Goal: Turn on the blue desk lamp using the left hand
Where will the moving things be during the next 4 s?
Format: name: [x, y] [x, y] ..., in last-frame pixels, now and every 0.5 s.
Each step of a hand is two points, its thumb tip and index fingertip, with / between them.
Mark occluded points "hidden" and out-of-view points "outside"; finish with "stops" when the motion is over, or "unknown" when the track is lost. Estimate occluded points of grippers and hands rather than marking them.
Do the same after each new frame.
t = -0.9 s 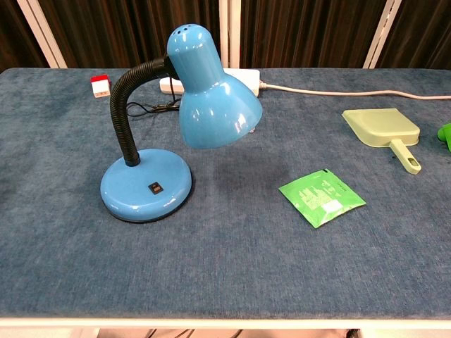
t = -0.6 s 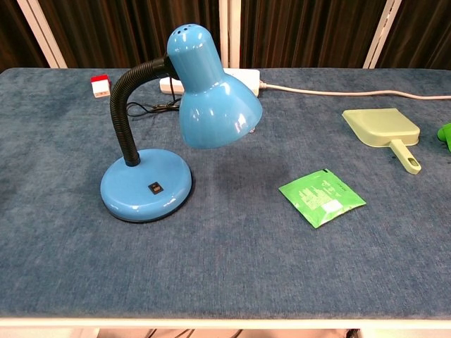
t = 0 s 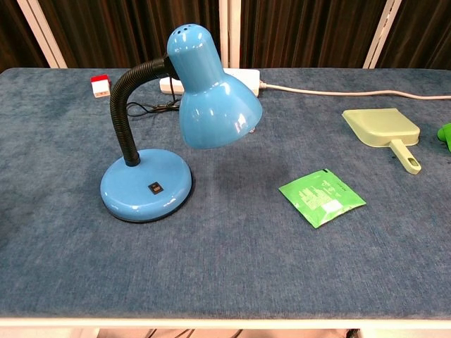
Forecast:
left robot hand: outside [13, 233]/[65, 185] [89, 223]/[131, 182] [102, 225]/[146, 181] [105, 227]/[148, 185] [110, 229]/[154, 188] [112, 232]/[159, 192] [98, 224]/[145, 183] [37, 186]/[78, 134]

